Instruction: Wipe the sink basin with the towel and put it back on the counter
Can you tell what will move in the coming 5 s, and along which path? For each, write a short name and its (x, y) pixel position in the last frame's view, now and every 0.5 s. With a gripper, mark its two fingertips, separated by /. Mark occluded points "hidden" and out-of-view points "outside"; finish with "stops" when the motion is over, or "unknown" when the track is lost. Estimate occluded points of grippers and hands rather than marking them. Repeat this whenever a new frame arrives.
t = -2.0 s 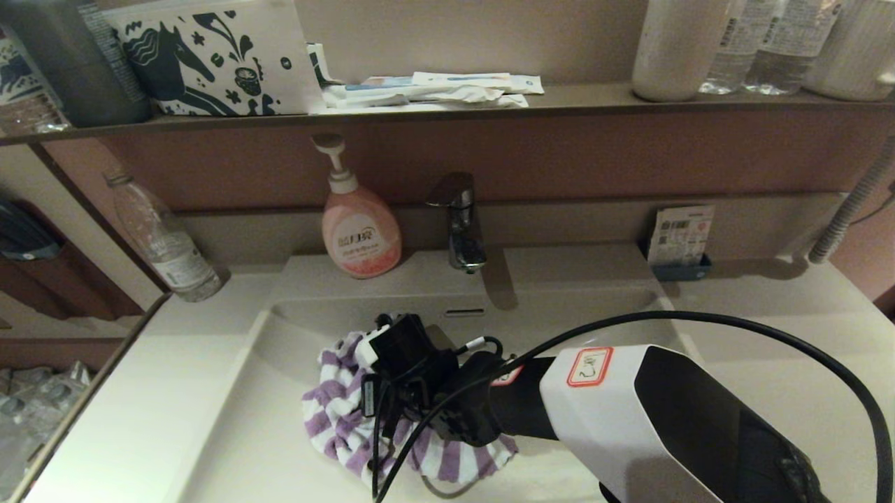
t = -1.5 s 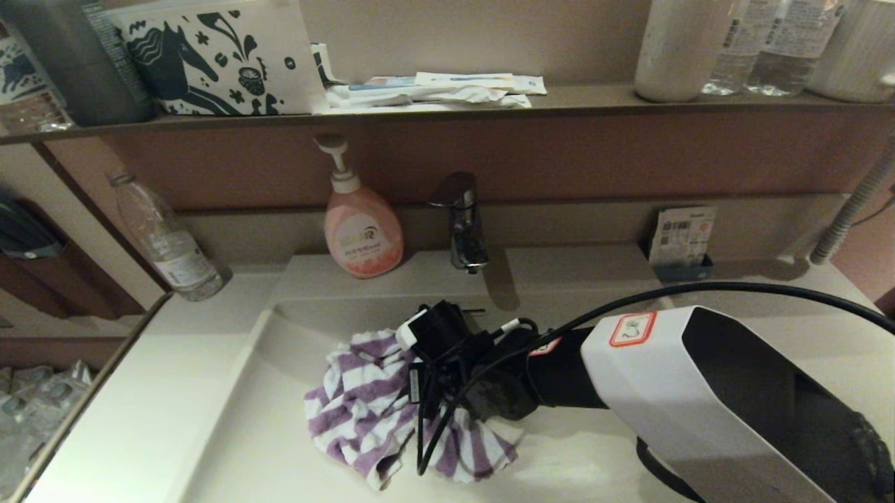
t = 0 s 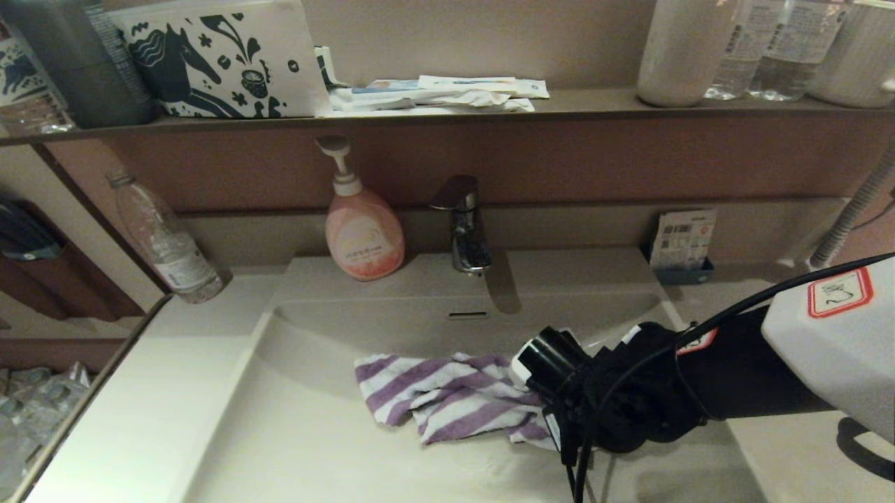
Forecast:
purple and white striped towel: (482, 400) (459, 416) (424, 419) (408, 411) (408, 397) (427, 388) (550, 400) (587, 433) (539, 426) (476, 394) (453, 370)
robot's right gripper: (588, 457)/(592, 455) (508, 494)/(513, 491) (411, 488)/(416, 486) (359, 460)/(364, 458) (409, 409)/(414, 408) (466, 399)/(470, 398) (567, 413)/(572, 411) (608, 501)/(613, 497) (493, 445)/(498, 443) (403, 370)/(407, 367) (411, 321)/(415, 319)

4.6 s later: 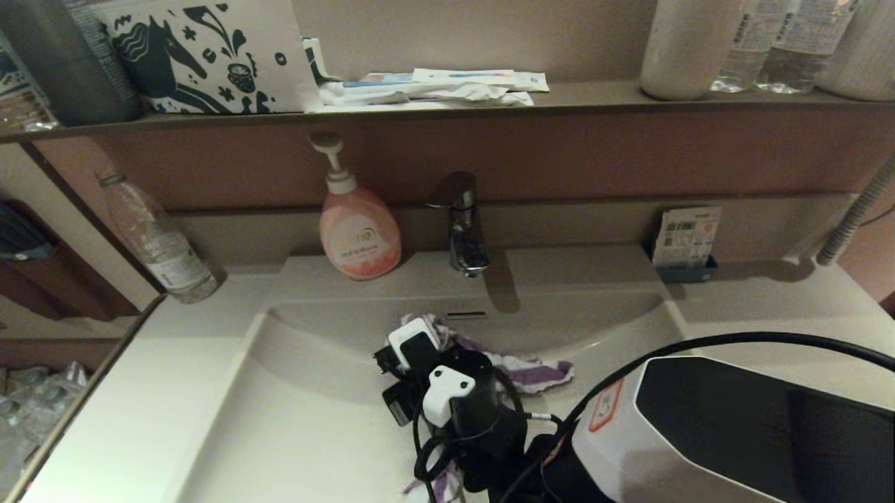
purple and white striped towel: (461, 384) (452, 367) (461, 366) (517, 354) (572, 341) (649, 335) (729, 329) (806, 328) (842, 371) (869, 379) (881, 380)
robot's right gripper: (396, 348)/(400, 345) (417, 319)/(421, 316) (464, 316)/(468, 314) (517, 313)/(521, 311) (588, 301)/(593, 300) (618, 282)/(623, 280) (710, 233)/(717, 231) outside outside stops

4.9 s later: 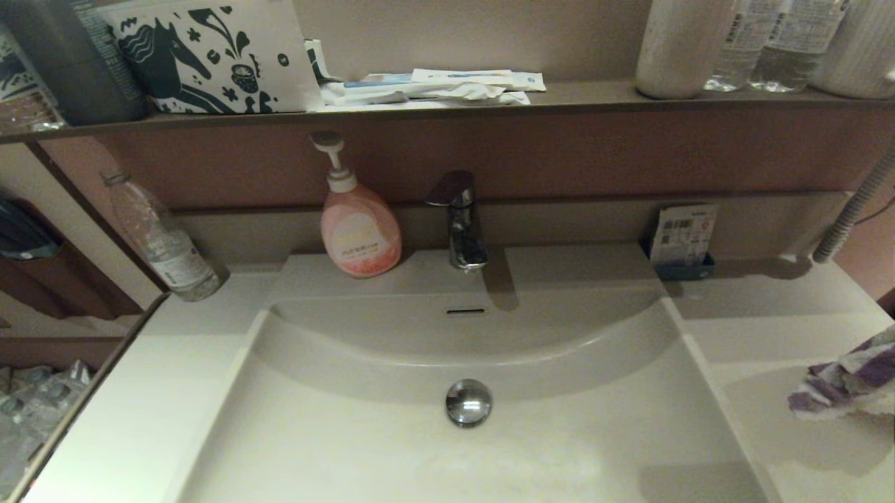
purple and white striped towel: (881, 374) (881, 394) (877, 412) (869, 412) (864, 405) stops

